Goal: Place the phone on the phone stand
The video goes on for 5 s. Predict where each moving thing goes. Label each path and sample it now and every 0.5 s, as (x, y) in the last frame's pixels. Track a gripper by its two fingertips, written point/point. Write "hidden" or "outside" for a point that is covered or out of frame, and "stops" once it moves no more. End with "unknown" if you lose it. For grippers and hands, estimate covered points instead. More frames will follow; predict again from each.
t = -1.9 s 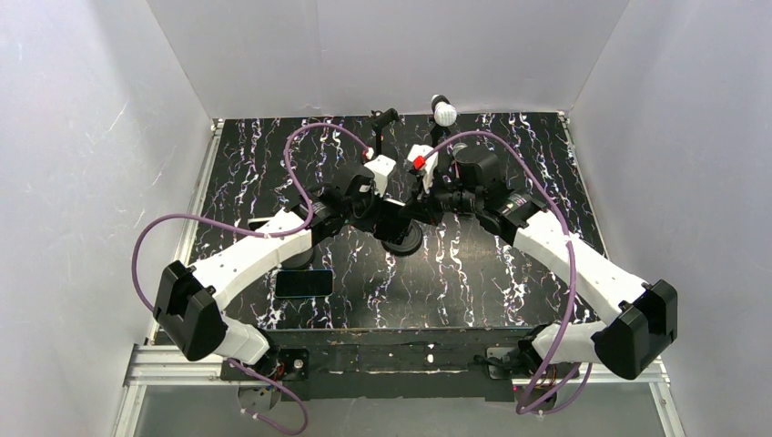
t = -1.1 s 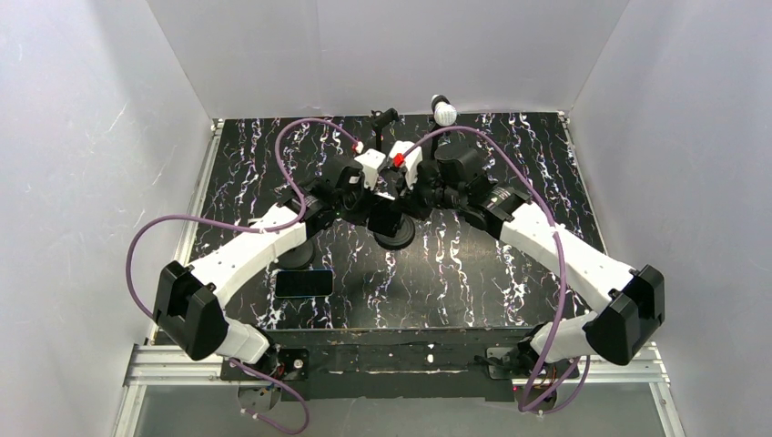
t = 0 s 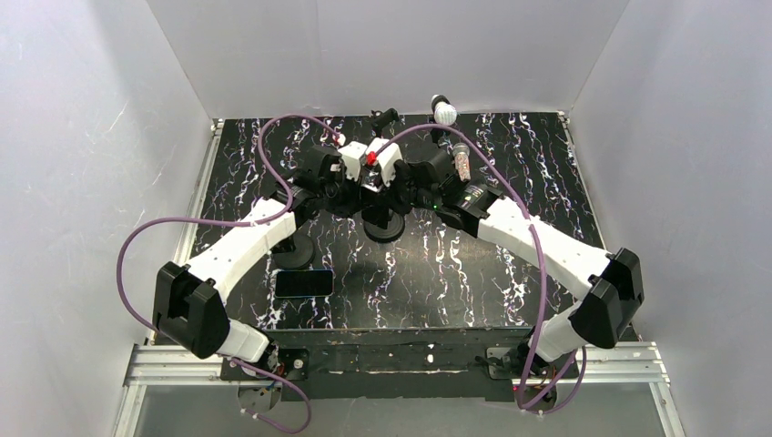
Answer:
black phone stand with tilted plate: (381, 214) (381, 214) (381, 214) (399, 205) (409, 199) stops
robot's left gripper: (358, 207)/(359, 208) (360, 208)/(361, 209) (358, 208)/(362, 210) (343, 207)/(363, 214) (353, 219)/(372, 228) (350, 222)/(372, 232) (348, 214)/(372, 226) (350, 186)/(378, 200) (347, 175)/(373, 188) (347, 183)/(371, 200) (348, 185)/(372, 202)
robot's right gripper: (382, 196)/(384, 194) (380, 199)/(382, 197) (380, 200)/(382, 198) (380, 205)/(382, 202) (400, 183)/(402, 182) (403, 181)/(405, 179) (401, 191)/(422, 176) (440, 180)/(458, 180) (431, 203)/(444, 213) (431, 195)/(442, 204) (426, 199)/(439, 207)

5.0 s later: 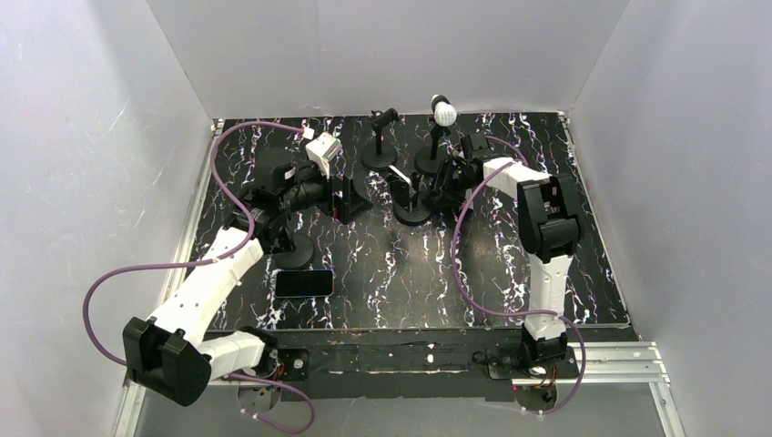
black phone stand with tilted plate: (408, 198) (386, 204) (364, 206) (344, 213) stops
black round-base stand with clip: (380, 141) (380, 141) (380, 141) (380, 141) (380, 141) (380, 141) (380, 141) (380, 141) (380, 141) (390, 151) (400, 164)
robot's left gripper: (349, 185)/(372, 203) (348, 185)/(371, 203) (338, 180)/(364, 199) (332, 176)/(359, 195) (345, 162)/(370, 177) (361, 144)/(385, 139) (356, 136)/(375, 115) (372, 132)/(382, 119) (378, 130)/(382, 126) (377, 132)/(380, 130) (388, 144)/(391, 142)
robot's right gripper: (423, 198)/(434, 205) (405, 206)/(414, 212) (382, 207)/(391, 212) (360, 216)/(370, 221) (383, 223)/(395, 229) (411, 227)/(426, 236) (444, 211)/(462, 223) (449, 215)/(467, 228) (454, 212)/(471, 224) stops

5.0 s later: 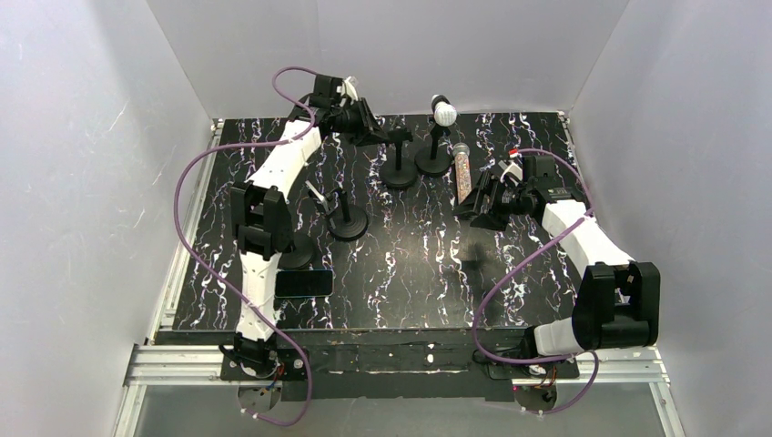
black round-base stand with clip: (399, 161) (410, 205) (416, 236) (416, 243) stops
robot's left gripper: (386, 139)/(388, 138) (397, 163)/(400, 162) (400, 204)/(402, 204) (399, 207)/(413, 204) (383, 199)/(409, 198) (376, 189)/(405, 191) (372, 194)/(401, 196) (372, 194)/(401, 196) (374, 197)/(404, 198) (383, 208)/(410, 207) (382, 208)/(409, 207)
robot's right gripper: (454, 211)/(471, 223) (456, 210)/(473, 221) (458, 208)/(475, 217) (454, 212)/(469, 221) (432, 228)/(444, 239) (418, 225)/(430, 240) (416, 229)/(422, 237) (417, 232)/(422, 238) (426, 230)/(438, 241) (431, 236)/(440, 247) (428, 223)/(434, 232)

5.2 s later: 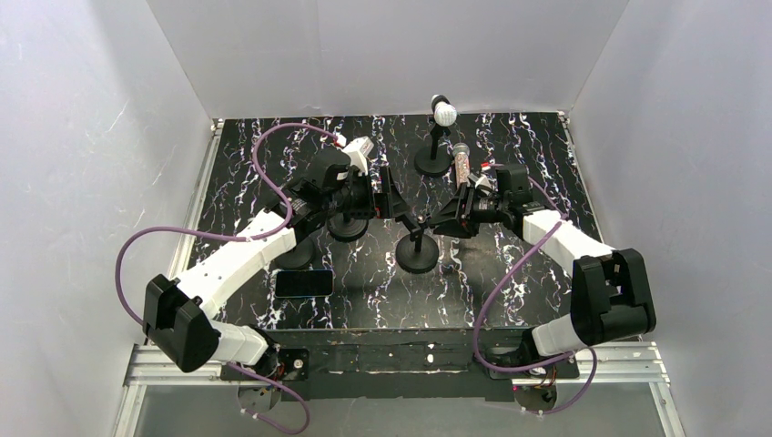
robot's left gripper: (381, 208)/(408, 207) (379, 208)/(406, 208) (375, 210)/(403, 211) (372, 209)/(401, 210) (369, 209)/(398, 210) (365, 209)/(395, 210) (345, 193)/(376, 200) (317, 147)/(355, 156) (313, 131)/(354, 144) (324, 141)/(362, 158) (330, 142)/(367, 160)
robot's right gripper: (428, 221)/(434, 230) (431, 211)/(437, 217) (431, 214)/(438, 220) (432, 213)/(440, 220) (425, 214)/(433, 221) (424, 213)/(432, 220) (436, 198)/(452, 201) (381, 251)/(395, 241) (345, 288)/(361, 276) (329, 279)/(346, 268) (319, 276)/(334, 267)

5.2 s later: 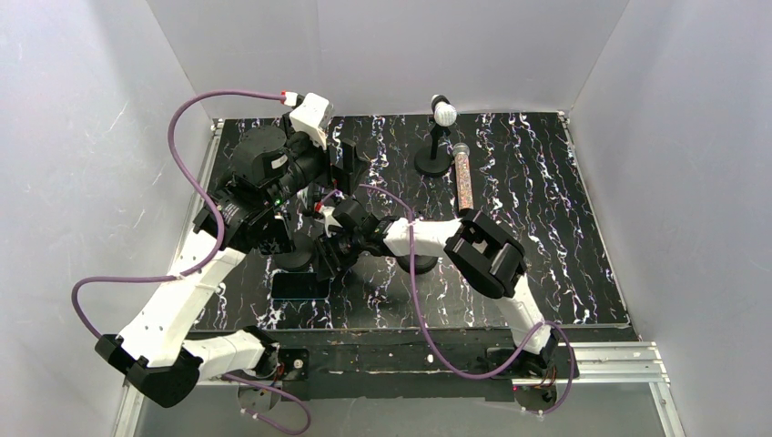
black smartphone: (300, 285) (300, 286) (299, 287) (299, 287) (299, 287) (300, 288) (303, 290) (341, 300) (358, 295) (367, 270) (383, 233)
robot's left gripper: (330, 142)/(367, 160) (325, 141)/(362, 159) (315, 139)/(353, 158) (317, 146)/(354, 164) (314, 149)/(352, 166) (314, 149)/(352, 167) (313, 149)/(351, 166) (312, 149)/(351, 166) (318, 154)/(356, 166) (316, 157)/(349, 160) (334, 162)/(362, 167)
robot's right gripper: (318, 279)/(328, 272) (320, 287)/(330, 279) (342, 301)/(356, 287) (338, 299)/(348, 279) (314, 305)/(320, 278) (307, 305)/(313, 277) (315, 306)/(320, 279) (357, 313)/(363, 286) (375, 309)/(383, 283) (375, 285)/(388, 257) (394, 246)/(413, 220)

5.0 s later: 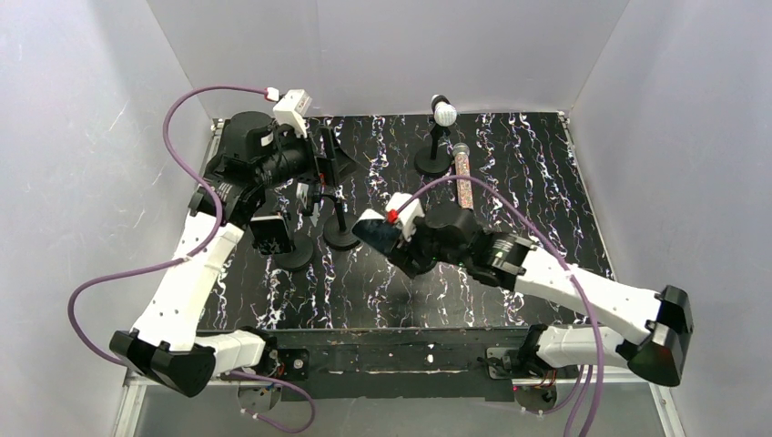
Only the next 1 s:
black smartphone: (381, 237) (400, 195) (405, 186)
robot's left gripper: (328, 160)/(358, 164) (358, 172)/(377, 174) (384, 182)/(394, 182)
robot's right gripper: (389, 259)/(405, 232) (402, 224)/(425, 200) (402, 214)/(427, 194)

